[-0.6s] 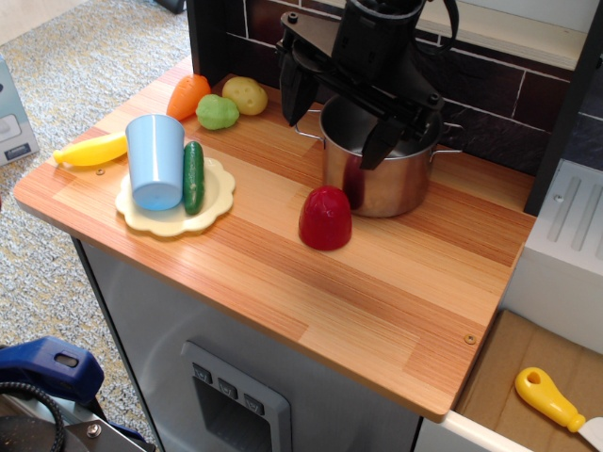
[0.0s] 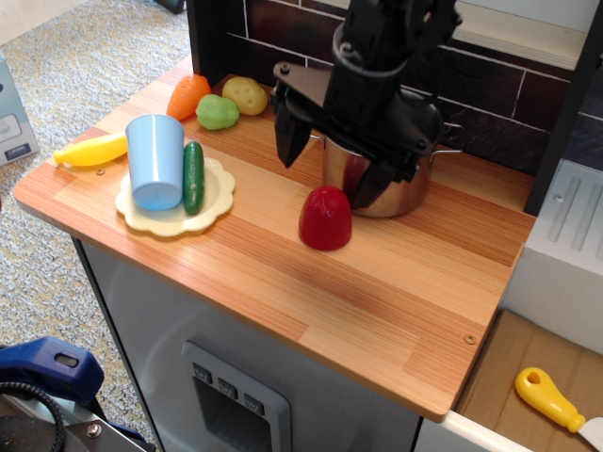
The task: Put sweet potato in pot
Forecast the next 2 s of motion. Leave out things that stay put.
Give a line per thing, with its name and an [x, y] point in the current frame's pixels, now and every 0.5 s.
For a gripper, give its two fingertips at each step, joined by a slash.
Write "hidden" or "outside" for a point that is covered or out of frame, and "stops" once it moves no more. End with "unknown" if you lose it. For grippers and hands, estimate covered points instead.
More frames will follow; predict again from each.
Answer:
red toy sweet potato: [325, 218] [325, 218] [334, 221] [335, 206] [347, 140]
black robot gripper: [286, 167]/[360, 207] [294, 193]/[362, 228] [303, 218]/[366, 247] [305, 203]/[363, 231] [316, 134]/[375, 170]

